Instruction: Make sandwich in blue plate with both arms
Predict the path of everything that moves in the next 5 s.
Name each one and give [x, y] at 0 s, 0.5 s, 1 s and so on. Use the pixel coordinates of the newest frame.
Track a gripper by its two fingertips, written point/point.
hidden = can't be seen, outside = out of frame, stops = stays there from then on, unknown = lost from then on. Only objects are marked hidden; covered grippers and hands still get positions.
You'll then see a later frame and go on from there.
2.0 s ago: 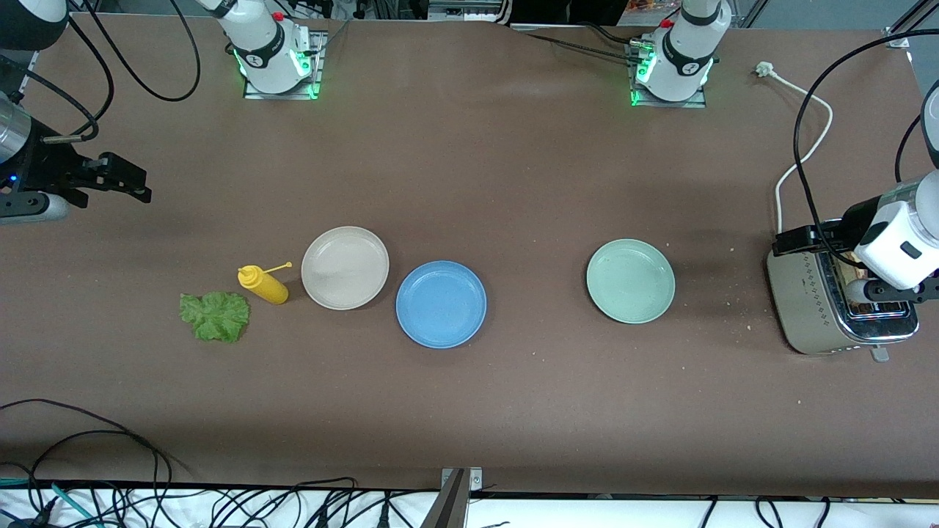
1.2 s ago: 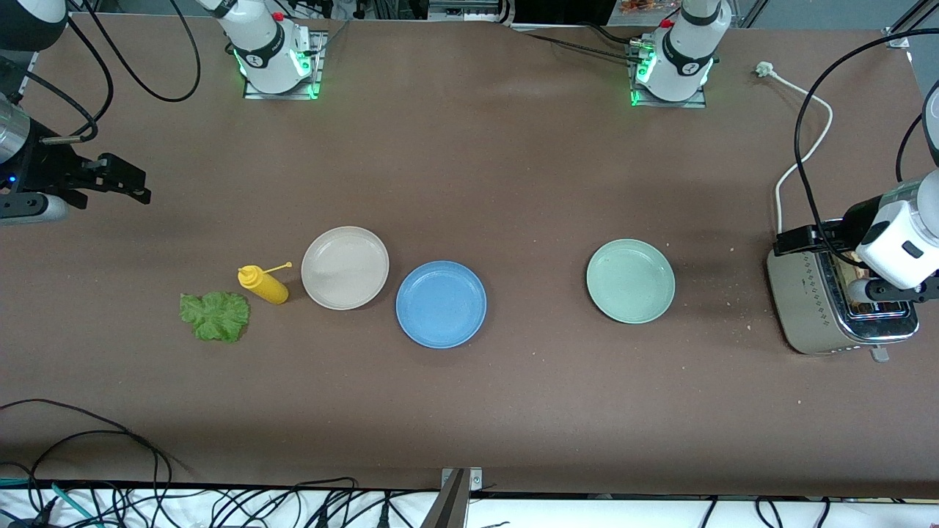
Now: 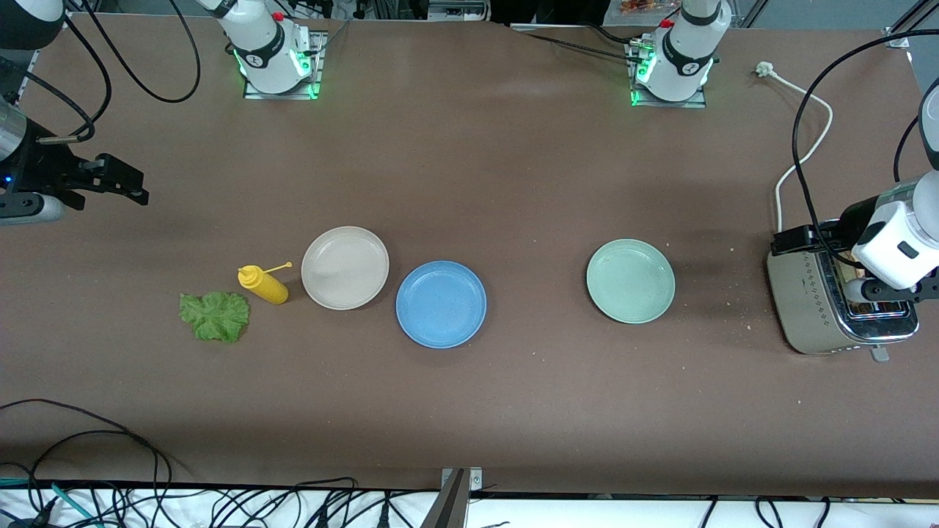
robot's left gripper: [774, 249]/[829, 247] [773, 249]/[828, 247] [771, 248]/[825, 247] [770, 248]/[824, 247] [766, 248]/[820, 247] [765, 248]/[820, 247] [765, 247]/[820, 247] [765, 247]/[820, 247] [764, 247]/[818, 247] [718, 245]/[771, 245] [752, 248]/[806, 248]

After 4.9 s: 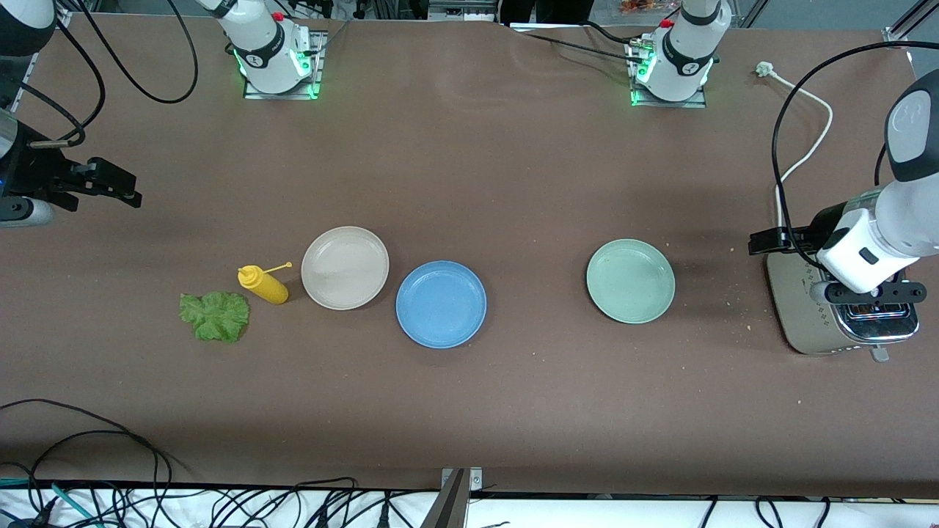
slice of brown bread: hidden hidden hidden [854, 274] [854, 274] [854, 274] [854, 274] [855, 266] [848, 230] [748, 207] [567, 234]
robot's left gripper: [751, 248]/[805, 248] [754, 246]/[808, 246] [786, 247]/[838, 242] [822, 256]/[875, 251] [837, 283]/[885, 277] [826, 284]/[871, 277] [842, 273]/[855, 271] [856, 259]/[864, 257] [867, 216]/[873, 216] [765, 190]/[770, 189] [572, 218]/[577, 216]

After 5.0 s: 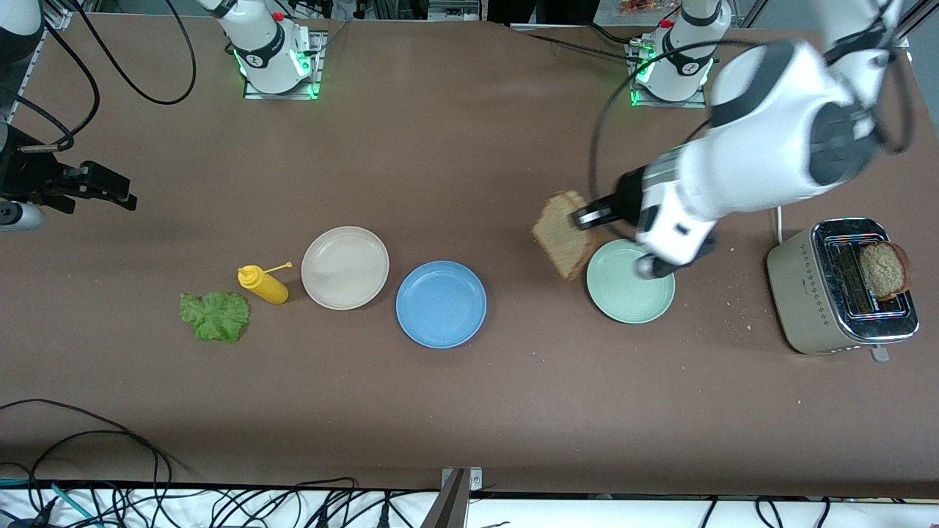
slice of brown bread: [565, 235] [468, 270] [423, 270] [419, 284] [421, 290] [423, 293] [424, 295] [423, 293] [421, 289] [424, 290] [431, 288]
robot's left gripper: [571, 218]/[575, 216] [464, 263]/[468, 261] [423, 256]/[427, 254] [421, 269]/[425, 268] [420, 275]/[424, 273] [424, 278]/[427, 277] [424, 278]/[428, 277] [420, 280]/[424, 278] [418, 276]/[422, 274] [416, 278]/[428, 271] [429, 284]/[456, 267]

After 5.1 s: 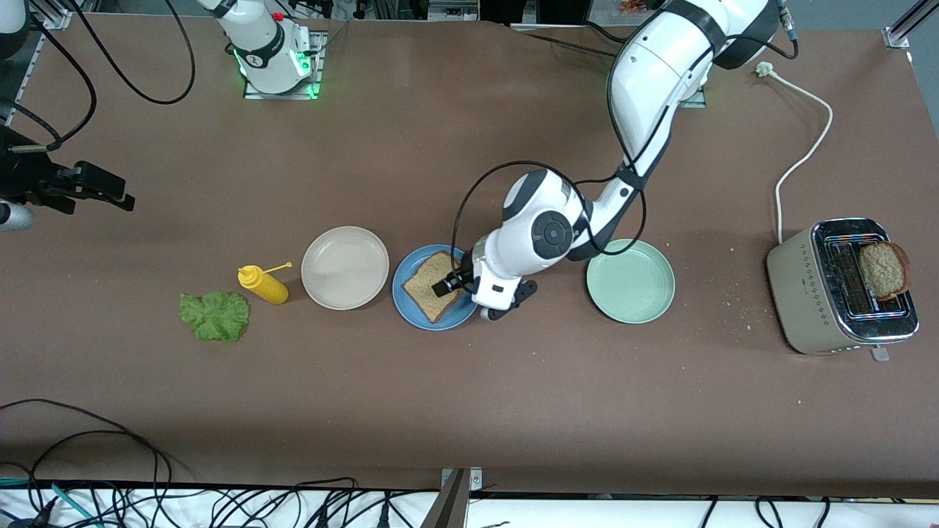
robot's left gripper: [436, 287]/[465, 269] [473, 294]/[506, 271] [582, 286]/[622, 261] [703, 266]/[754, 254] [754, 260]/[812, 255] [756, 256]/[814, 250] stops
robot's right gripper: [75, 208]/[129, 205] [76, 208]/[130, 205] [78, 208]/[131, 205] [76, 209]/[129, 206] [77, 210]/[130, 206] [79, 211]/[132, 207] [83, 216]/[135, 212] [106, 233]/[155, 229] [112, 265]/[163, 260] [135, 294]/[183, 289] [159, 316]/[202, 311]

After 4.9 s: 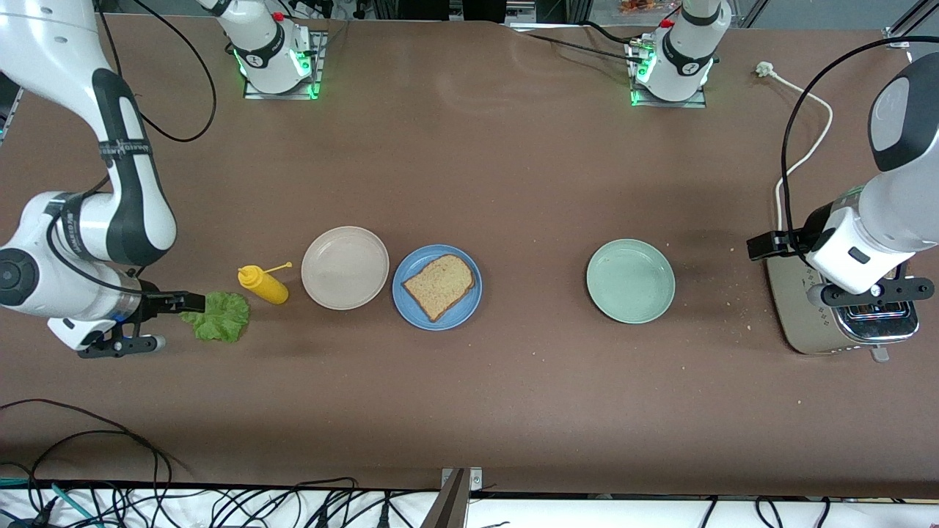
green lettuce leaf: [214, 315] [214, 315] [214, 315] [213, 318] [207, 315] [186, 299] [189, 270] [251, 252] [347, 256] [403, 271] [421, 279]
robot's right gripper: [156, 312]/[200, 307] [173, 327]/[213, 321] [181, 324]/[220, 318] [191, 327]/[225, 321] [194, 322]/[198, 321] [178, 305]/[181, 304] [161, 271]/[164, 270] [244, 255]/[247, 255] [341, 260]/[344, 260] [401, 280]/[403, 281] [428, 296]/[430, 297]

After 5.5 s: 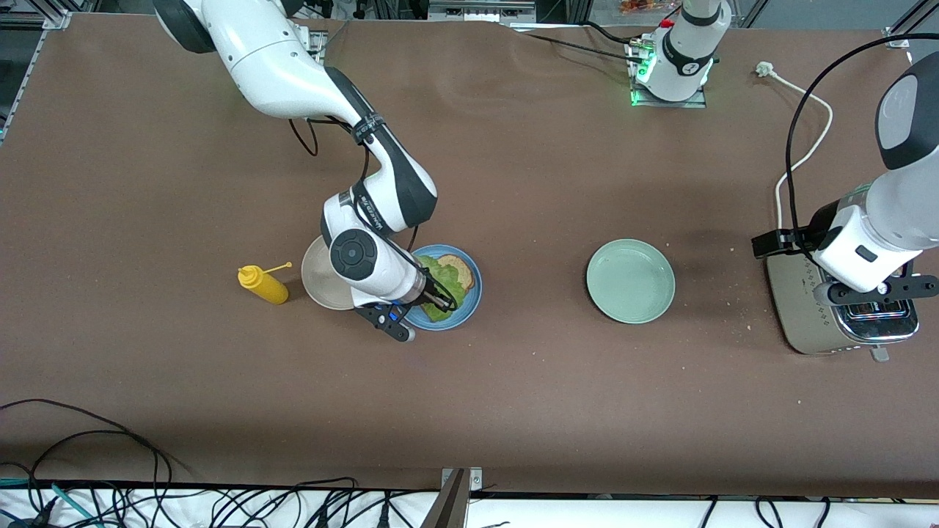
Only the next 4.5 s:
robot's left gripper: [758, 251]/[816, 246] [758, 251]/[815, 246] [758, 251]/[815, 246] [764, 252]/[822, 246] [787, 255]/[844, 245] stops
robot's right gripper: [436, 297]/[437, 298] [423, 289]/[442, 301] [408, 288]/[441, 308] [350, 290]/[390, 303] [279, 292]/[320, 289] [221, 283]/[257, 257] [191, 289]/[213, 249] [206, 296]/[213, 254] [240, 300]/[240, 261] [276, 303]/[275, 265]

